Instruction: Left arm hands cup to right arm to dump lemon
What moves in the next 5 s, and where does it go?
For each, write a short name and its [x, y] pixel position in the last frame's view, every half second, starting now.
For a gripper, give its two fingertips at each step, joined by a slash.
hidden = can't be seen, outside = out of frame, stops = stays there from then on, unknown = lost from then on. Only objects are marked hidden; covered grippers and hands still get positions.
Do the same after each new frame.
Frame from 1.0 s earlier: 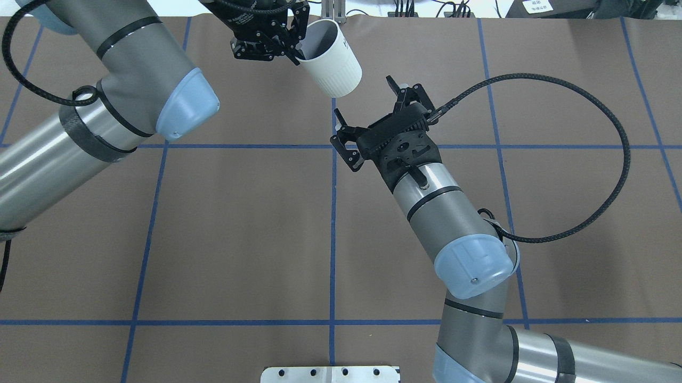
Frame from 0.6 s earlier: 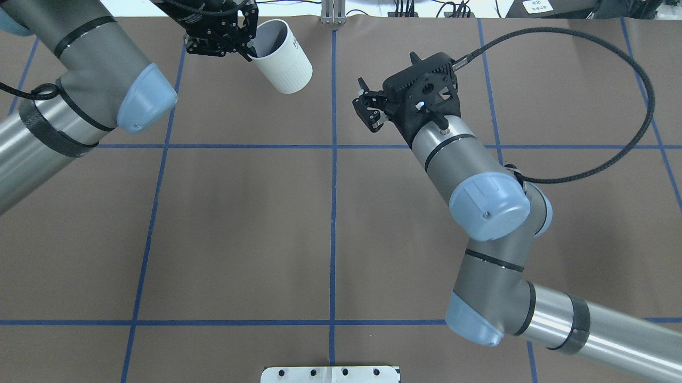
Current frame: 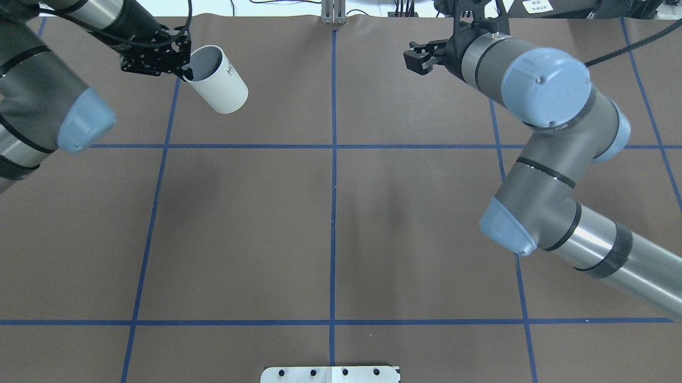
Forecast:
white mug: [216, 79] [147, 120] [93, 154] [78, 165] stops
robot's left gripper: [187, 77]/[189, 77] [113, 118]/[115, 118] [63, 149]/[65, 149] [50, 158]/[52, 158] [44, 157]/[56, 158] outside/[27, 142] outside outside outside outside outside
robot's right gripper: [414, 47]/[460, 28] [459, 51]/[503, 36] [505, 43]/[550, 34] [550, 35]/[593, 22] [568, 36]/[611, 24] [604, 29]/[647, 17] [656, 41]/outside outside outside outside outside

